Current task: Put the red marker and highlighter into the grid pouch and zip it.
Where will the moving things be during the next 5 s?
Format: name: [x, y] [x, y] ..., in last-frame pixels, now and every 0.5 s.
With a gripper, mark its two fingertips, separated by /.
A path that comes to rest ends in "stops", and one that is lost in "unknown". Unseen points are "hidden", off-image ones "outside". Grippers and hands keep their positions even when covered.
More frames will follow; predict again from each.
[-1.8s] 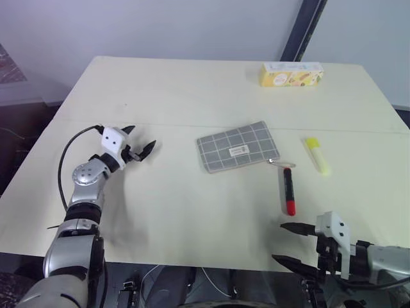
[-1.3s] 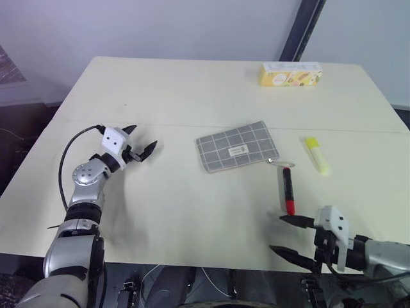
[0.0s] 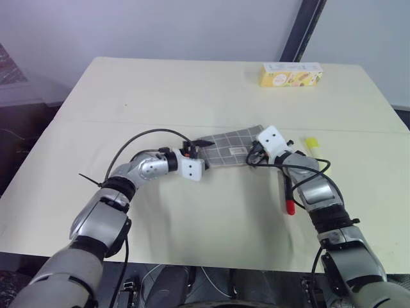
gray grid pouch: [233, 148] [232, 142] [228, 138] [224, 135] [226, 136] [229, 135] [228, 135] [229, 137] [233, 139] [240, 139] [238, 141]
red and black marker: [290, 191] [290, 191] [286, 190] [280, 188] hidden [284, 190] [285, 190] [288, 191] [263, 172] [265, 167] [277, 165]
left gripper: [215, 143]/[209, 164] [212, 147]/[209, 152] [205, 144]/[203, 149] [201, 143]/[199, 147] [202, 142]/[200, 147] [206, 141]/[204, 146] [205, 141]/[203, 146] [207, 142]/[204, 148] [209, 144]/[208, 150] [213, 148]/[211, 153] [212, 149]/[210, 154]
right gripper: [258, 142]/[249, 150] [265, 138]/[250, 141] [271, 145]/[253, 149] [260, 147]/[250, 151] [222, 150]/[217, 154] [219, 151]/[211, 168] [266, 172]/[245, 183] [288, 185]/[266, 191] [265, 169]/[258, 174] [266, 162]/[261, 167] [279, 161]/[274, 167]

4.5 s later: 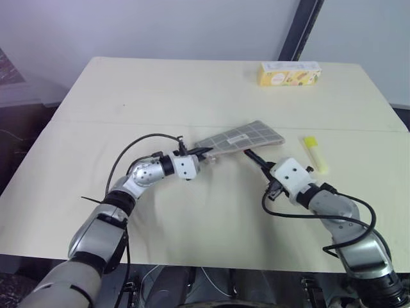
gray grid pouch: [240, 139] [238, 141] [237, 143] [238, 143] [246, 157] [248, 157] [246, 150] [242, 147] [242, 147] [248, 152] [250, 154]
red and black marker: [265, 167] [277, 165] [272, 166] [269, 162] hidden hidden hidden hidden hidden hidden [250, 147]
yellow highlighter: [317, 156] [317, 156] [317, 156] [317, 156] [317, 156] [317, 156] [315, 155] [308, 148] [286, 162] [269, 167] [254, 161]
left gripper: [213, 148]/[211, 153] [212, 149]/[210, 154] [211, 149]/[209, 155] [212, 151]/[209, 156] [222, 157]/[219, 161] [219, 153]/[216, 158] [217, 150]/[215, 155] [215, 151]/[212, 156] [216, 150]/[213, 155] [220, 153]/[217, 158] [221, 156]/[218, 161]
right gripper: [266, 162]/[261, 167] [279, 161]/[274, 167] [275, 163]/[269, 170] [271, 158]/[267, 166] [249, 160]/[246, 165] [256, 145]/[240, 169] [299, 146]/[283, 157] [313, 146]/[300, 148] [290, 159]/[281, 166] [271, 162]/[264, 172] [253, 154]/[249, 166]

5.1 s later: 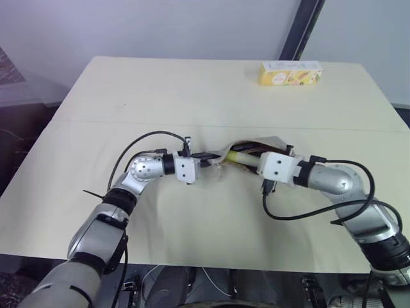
gray grid pouch: [250, 154] [254, 157] [255, 159] [255, 158] [254, 155] [254, 157] [255, 161] [252, 165] [258, 165] [263, 170] [265, 172]
yellow highlighter: [250, 160] [272, 164] [271, 163] [270, 160] [271, 158] [266, 160] [257, 164] [255, 167] [257, 162] hidden hidden
left gripper: [221, 156]/[218, 160] [227, 156]/[223, 161] [227, 153]/[223, 158] [227, 152]/[224, 157] [227, 152]/[224, 158] [227, 154]/[224, 159] [228, 155]/[225, 160] [228, 159]/[224, 164] [229, 160]/[225, 166] [234, 168]/[229, 173] [236, 169]/[232, 173]
right gripper: [249, 153]/[245, 165] [267, 141]/[252, 171] [270, 147]/[253, 173] [272, 153]/[257, 175] [275, 154]/[260, 169] [273, 157]/[266, 166] [258, 159]/[255, 169] [254, 162]/[247, 173] [265, 157]/[254, 174] [251, 176]/[236, 189] [244, 182]/[228, 187]

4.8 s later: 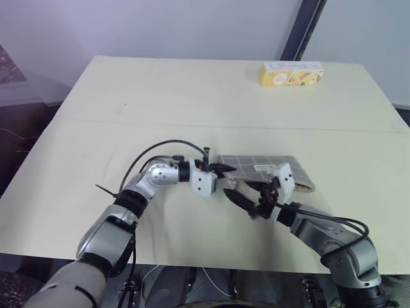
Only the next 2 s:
gray grid pouch: [266, 173] [263, 170] [259, 169] [254, 169] [250, 169]
left gripper: [237, 169]/[233, 174] [236, 168]/[231, 172] [219, 157]/[219, 166] [193, 141]/[200, 158] [170, 128]/[184, 147]
right gripper: [244, 182]/[223, 189] [244, 182]/[236, 185] [259, 185]/[253, 192] [285, 192]/[273, 206] [295, 193]/[281, 213]

